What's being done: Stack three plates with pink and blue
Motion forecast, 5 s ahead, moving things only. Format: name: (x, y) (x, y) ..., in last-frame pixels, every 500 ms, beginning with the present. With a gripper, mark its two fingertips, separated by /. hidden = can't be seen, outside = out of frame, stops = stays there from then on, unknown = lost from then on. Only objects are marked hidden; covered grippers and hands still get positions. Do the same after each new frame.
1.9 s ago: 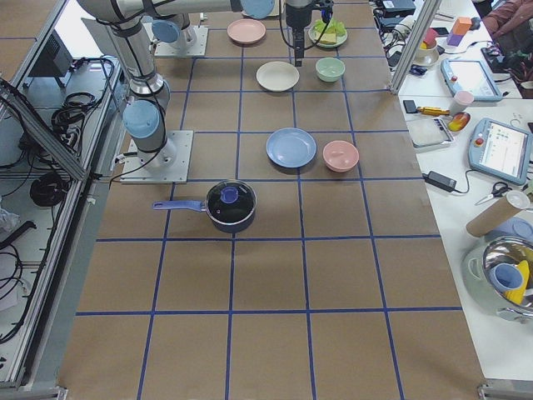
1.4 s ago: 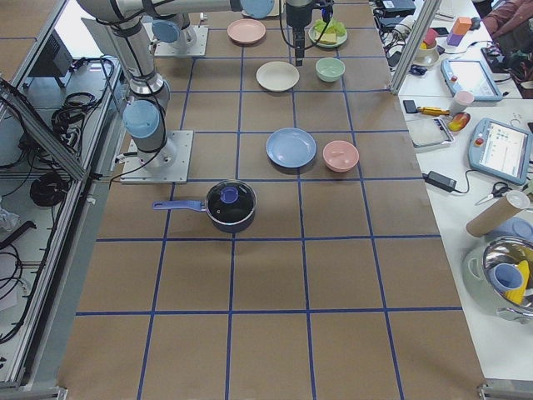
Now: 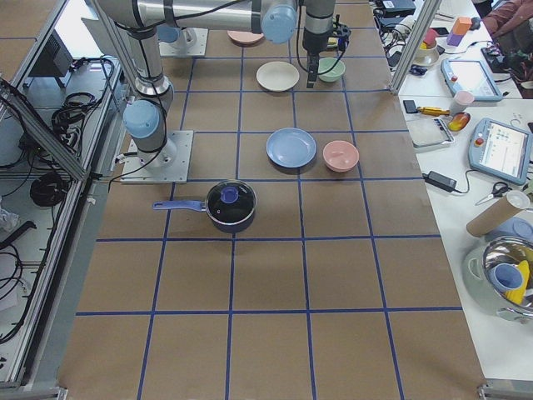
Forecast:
blue plate: (291, 148) (291, 148) (291, 148) (291, 148) (291, 148) (291, 148) (291, 148) (292, 145) (292, 141) (290, 139) (290, 134)
robot's left gripper: outside outside outside outside outside (262, 12)/(263, 23) (254, 28)/(255, 40) (248, 36)/(249, 48) (247, 41)/(246, 51) (247, 44)/(247, 45) (253, 41)/(253, 42)
robot's right gripper: (310, 73)/(310, 90) (308, 108)/(306, 126) (302, 131)/(301, 149) (296, 146)/(294, 163) (297, 149)/(295, 166) (295, 152)/(293, 169) (293, 153)/(291, 170) (290, 157)/(289, 164) (290, 158)/(290, 159) (289, 155)/(289, 155) (288, 150)/(288, 151)

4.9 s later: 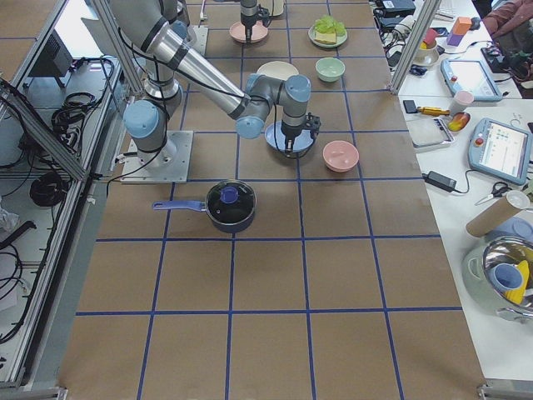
blue plate: (289, 137) (292, 129) (294, 121) (295, 117) (295, 118) (294, 115) (293, 103) (292, 92) (289, 80) (284, 68) (283, 69)
pink plate: (248, 32) (260, 35) (272, 38) hidden hidden hidden hidden hidden (277, 75) stops
robot's left gripper: (250, 42)/(250, 43) (263, 38)/(263, 39) (277, 39)/(277, 39) (285, 54)/(285, 55) (283, 70)/(283, 71) (283, 71)/(283, 75) (284, 54)/(287, 66) (282, 24)/(283, 36) (284, 2)/(286, 13) outside/(285, 6) outside/(286, 4)
robot's right gripper: (288, 151)/(288, 152) (290, 143)/(290, 144) (294, 133)/(293, 134) (293, 133)/(293, 134) (293, 134)/(292, 135) (292, 135)/(292, 136) (292, 131)/(292, 132) (286, 114)/(286, 114) (284, 91)/(284, 92) (278, 81)/(278, 82) (281, 80)/(280, 81)

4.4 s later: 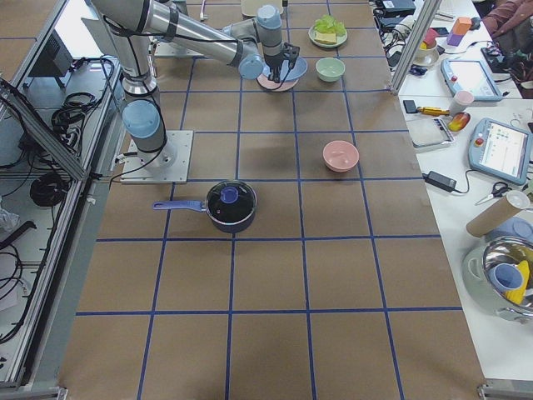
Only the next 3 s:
robot's right gripper: (278, 81)/(278, 82) (280, 80)/(280, 81) (280, 79)/(280, 80) (276, 83)/(275, 84) (278, 81)/(276, 88) (294, 76)/(291, 92) (305, 79)/(305, 95)

